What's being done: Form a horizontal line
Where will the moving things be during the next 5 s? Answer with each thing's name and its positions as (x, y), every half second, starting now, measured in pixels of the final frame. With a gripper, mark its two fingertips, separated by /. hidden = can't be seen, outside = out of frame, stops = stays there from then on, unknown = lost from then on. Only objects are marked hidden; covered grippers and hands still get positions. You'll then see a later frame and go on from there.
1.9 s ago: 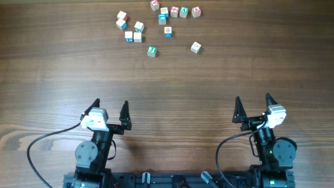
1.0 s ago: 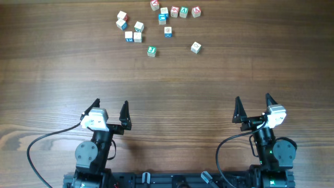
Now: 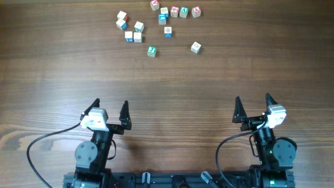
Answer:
left gripper: (98, 99)/(126, 101) (95, 92)/(125, 96) (93, 71)/(125, 78) (101, 41)/(130, 48) (117, 28)/(139, 34) (133, 15)/(148, 20) (138, 19)/(152, 23) (134, 23)/(145, 26) (134, 23)/(143, 26) (139, 20)/(148, 23) (135, 17)/(144, 20)

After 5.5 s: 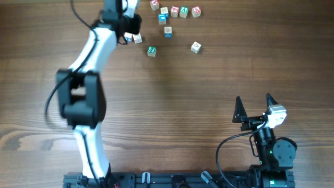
left gripper: (131, 15)/(139, 17) (127, 53)/(136, 55) (122, 83)/(132, 85) (118, 93)/(128, 95) (114, 85)/(131, 86) (101, 81)/(127, 85) (99, 84)/(126, 88) (100, 88)/(126, 91) (100, 91)/(126, 94) stops
right gripper: (238, 97)/(268, 93) (238, 97)/(268, 93) (238, 97)/(268, 93) (238, 97)/(268, 93) (238, 97)/(268, 93) (235, 97)/(261, 94) (232, 87)/(246, 79) (228, 73)/(229, 60) (219, 58)/(210, 40) (187, 36)/(184, 19) (178, 20)/(177, 6)

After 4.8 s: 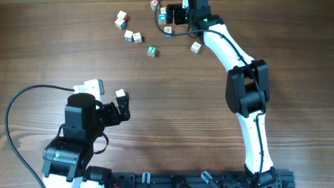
letter block with red A face: hidden hidden hidden hidden (182, 30) (161, 64) (148, 84) stops
right gripper: (168, 22)/(168, 6) (193, 17)/(191, 6) (189, 23)/(188, 13) (186, 29)/(186, 19) (182, 34)/(183, 25) (161, 68)/(161, 59) (147, 88)/(147, 78) (152, 64)/(152, 53) (167, 31)/(167, 18) (184, 40)/(183, 25) (198, 56)/(189, 48)

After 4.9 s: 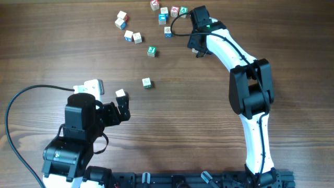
letter block with red A face: (147, 83) (147, 83) (147, 83) (147, 83) (145, 83) (145, 83) (145, 83) (144, 83) (143, 84) (141, 85) (140, 86)
white letter block with yellow side: (196, 48) (191, 61) (174, 77) (161, 83) stops
left gripper: (100, 91)/(126, 94) (100, 91)/(126, 94) (100, 91)/(126, 94) (100, 91)/(126, 94) (109, 95)/(125, 96) (108, 98)/(115, 99) (92, 105)/(94, 107) (91, 114)/(92, 116) (100, 107)/(101, 109) (110, 100)/(111, 102) (115, 95)/(115, 97)
right gripper: (199, 54)/(190, 45) (196, 61)/(187, 56) (179, 76)/(169, 73) (165, 82)/(155, 79) (170, 76)/(163, 73) (168, 70)/(165, 68) (152, 72)/(150, 70) (145, 82)/(143, 80) (146, 84)/(144, 82) (146, 86)/(145, 84) (146, 87)/(145, 85)

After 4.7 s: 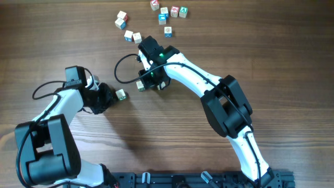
white letter block with green side: (121, 95) (122, 94) (122, 94) (123, 93) (127, 93) (127, 93) (128, 93) (128, 93) (124, 91) stops
left gripper: (114, 96)/(115, 99) (115, 93)/(116, 96) (115, 93)/(116, 96) (118, 92)/(118, 95) (121, 91)/(121, 94) (121, 92)/(121, 94) (122, 92)/(122, 94) (98, 100)/(98, 102) (98, 100)/(98, 102) (101, 93)/(101, 95) (118, 87)/(118, 89)
right gripper: (147, 87)/(145, 85) (146, 87)/(144, 85) (145, 88)/(143, 86) (145, 88)/(143, 86) (146, 90)/(144, 88) (149, 94)/(147, 92) (152, 98)/(150, 97) (139, 102)/(137, 101) (131, 96)/(129, 94) (139, 100)/(137, 98) (159, 71)/(157, 69)

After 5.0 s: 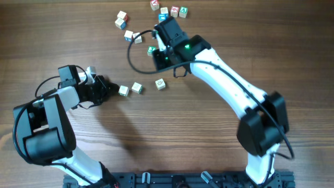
white letter block with yellow side: (160, 84) (160, 84) (154, 89) (153, 90) (150, 89) (148, 89) (148, 89) hidden hidden hidden hidden
left gripper: (118, 87)/(118, 89) (118, 88)/(118, 90) (119, 89)/(119, 91) (122, 89)/(121, 91) (123, 89)/(123, 91) (123, 89)/(123, 91) (117, 90)/(117, 93) (106, 97)/(106, 99) (99, 101)/(99, 103) stops
right gripper: (159, 71)/(157, 69) (166, 77)/(164, 76) (159, 86)/(158, 85) (161, 90)/(160, 89) (158, 90)/(156, 88) (153, 90)/(151, 88) (151, 90)/(149, 88) (141, 95)/(139, 93) (135, 102)/(133, 100) (134, 103)/(132, 100) (132, 102)/(130, 100)

